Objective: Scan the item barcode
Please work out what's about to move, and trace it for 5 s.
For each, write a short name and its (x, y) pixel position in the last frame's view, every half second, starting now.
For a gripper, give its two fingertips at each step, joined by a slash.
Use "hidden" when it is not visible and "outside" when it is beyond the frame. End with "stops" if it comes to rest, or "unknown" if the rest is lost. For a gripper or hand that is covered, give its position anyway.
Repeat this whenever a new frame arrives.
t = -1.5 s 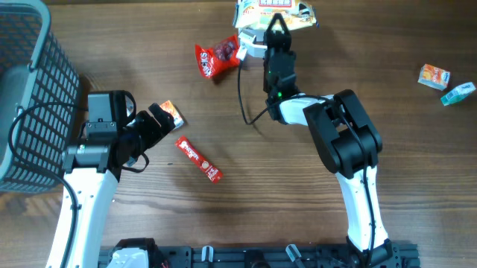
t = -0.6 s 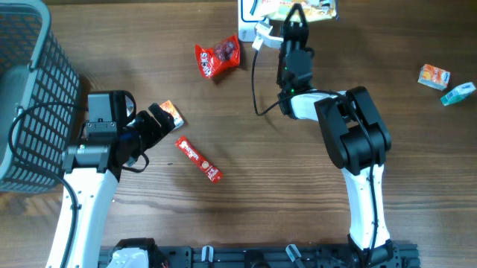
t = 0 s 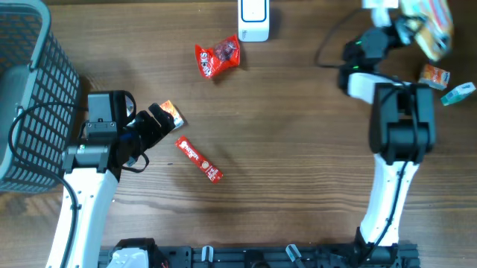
yellow snack bag: (430, 25) (446, 51) (461, 76) (474, 96) stops
robot's left gripper: (143, 142)/(170, 118) (143, 142)/(170, 118) (143, 142)/(170, 118) (143, 142)/(170, 118) (143, 142)/(170, 118) (143, 142)/(170, 118) (143, 141)/(170, 117) (167, 98)/(193, 83) (189, 70)/(212, 55) (197, 77)/(219, 63) (201, 73)/(220, 63)
robot's right gripper: (432, 25)/(433, 24) outside (470, 72)/outside (458, 48)/(473, 48) (376, 70)/(407, 55) (327, 43)/(358, 51) (279, 62)/(306, 69) (289, 62)/(319, 69) (290, 72)/(321, 80) stops

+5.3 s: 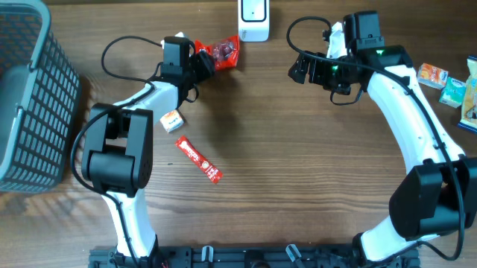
red Hacks candy bag: (218, 54) (219, 57) (220, 57) (221, 58) (223, 59) (230, 77) (238, 110) (238, 113) (238, 115) (247, 115) (279, 116)
robot's left gripper: (200, 66)/(212, 60) (213, 74)/(213, 74) (214, 94)/(214, 94) (197, 20)/(225, 13) (211, 44)/(229, 41) (227, 69)/(242, 68) (231, 97)/(256, 94) (160, 86)/(181, 79) (221, 114)/(221, 114) (223, 120)/(223, 120) (200, 104)/(200, 104)
robot's right gripper: (290, 73)/(321, 81) (290, 75)/(321, 83) (290, 75)/(321, 84) (290, 75)/(320, 84) (291, 77)/(322, 86) (291, 77)/(322, 86) (290, 78)/(321, 87) (261, 89)/(273, 92) (244, 114)/(244, 114) (258, 117)/(258, 117) (292, 113)/(295, 113)

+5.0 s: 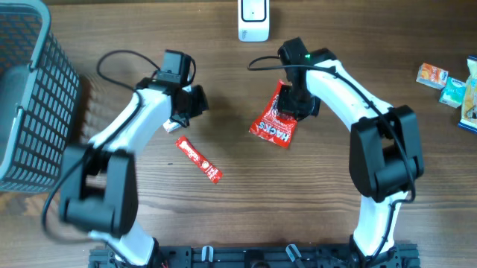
red Hacks candy bag: (279, 116) (279, 115) (279, 114) (280, 114) (280, 113) (280, 114) (278, 113) (274, 111) (272, 109) (273, 111) (274, 115)
robot's left gripper: (200, 107)/(200, 107) (244, 109)/(244, 109) (268, 122)/(268, 122) (253, 123)/(253, 123) (218, 98)/(233, 94) (170, 117)/(202, 102) stops
robot's right gripper: (293, 114)/(293, 114) (300, 88)/(300, 88) (297, 102)/(297, 102) (318, 113)/(318, 113) (301, 101)/(321, 104) (273, 111)/(305, 120) (269, 118)/(297, 131) (279, 126)/(279, 126) (282, 117)/(287, 119) (270, 80)/(289, 84) (270, 99)/(288, 103)

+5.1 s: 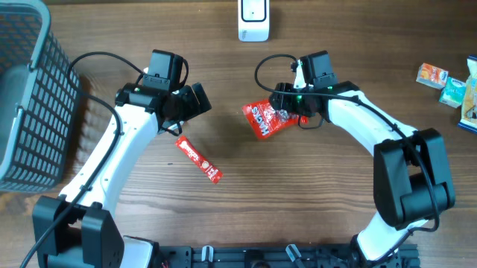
red Hacks candy bag: (274, 115) (277, 154) (278, 164) (278, 163) (278, 163) (278, 163) (278, 163) (279, 167) (289, 179) (290, 180) (298, 183)
robot's left gripper: (172, 118)/(204, 103) (172, 118)/(204, 103) (172, 118)/(204, 103) (172, 118)/(204, 102) (158, 114)/(193, 101) (207, 97)/(237, 92) (258, 128)/(282, 133) (276, 155)/(288, 155) (280, 165)/(292, 161) (277, 170)/(292, 167) (289, 176)/(298, 174)
robot's right gripper: (271, 102)/(289, 106) (278, 152)/(294, 155) (276, 125)/(310, 127) (307, 136)/(344, 149) (286, 163)/(309, 185) (279, 155)/(302, 175) (285, 161)/(308, 179) (294, 167)/(317, 188) (298, 170)/(322, 191) (299, 182)/(321, 204) (299, 172)/(314, 188)

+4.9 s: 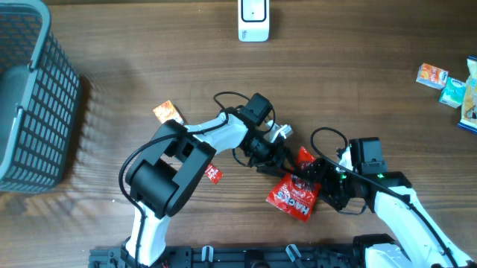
red Hacks candy bag: (299, 185) (291, 171) (288, 170) (278, 163) (268, 151) (262, 146) (251, 139) (237, 132) (223, 125) (218, 130) (215, 138)
robot's left gripper: (287, 176)/(298, 174) (279, 169)/(289, 165) (269, 163)/(277, 158) (264, 165)/(271, 161) (251, 153)/(258, 143) (259, 144)/(260, 143) (245, 133)/(245, 132) (222, 126)/(222, 124) (217, 124)/(217, 123) (212, 122)/(211, 120) (211, 134)/(211, 133)
robot's right gripper: (299, 174)/(315, 191) (300, 164)/(311, 175) (287, 169)/(300, 183) (287, 169)/(288, 170) (275, 153)/(276, 155) (269, 149)/(272, 155) (271, 142)/(279, 152) (285, 145)/(299, 157) (287, 144)/(302, 156) (289, 143)/(303, 155) (273, 122)/(285, 134)

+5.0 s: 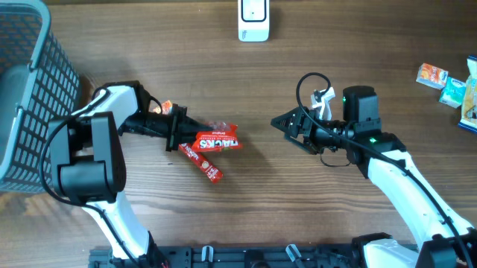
red Hacks candy bag: (215, 138) (223, 151) (223, 159) (199, 141) (212, 145) (218, 148) (220, 150) (222, 151) (222, 152) (218, 152) (216, 152)
red stick sachet: (199, 159) (199, 159) (199, 159) (199, 159) (200, 160) (197, 161) (193, 161) (189, 162) stops
robot's left gripper: (211, 134)/(211, 133) (215, 150)/(216, 149) (220, 162)/(221, 162) (181, 125)/(182, 124) (214, 138)/(217, 138) (234, 149)/(259, 146) (161, 113)/(197, 88) (92, 145)/(119, 106) (85, 147)/(112, 107) (135, 146)/(156, 127) (196, 142)/(205, 137)
robot's right gripper: (273, 122)/(285, 134) (269, 135)/(284, 145) (287, 120)/(314, 127) (298, 120)/(327, 127) (318, 118)/(349, 129) (321, 115)/(353, 127) (292, 110)/(320, 119) (235, 134)/(259, 143) (224, 143)/(247, 156) (213, 147)/(236, 161) (216, 150)/(236, 163)

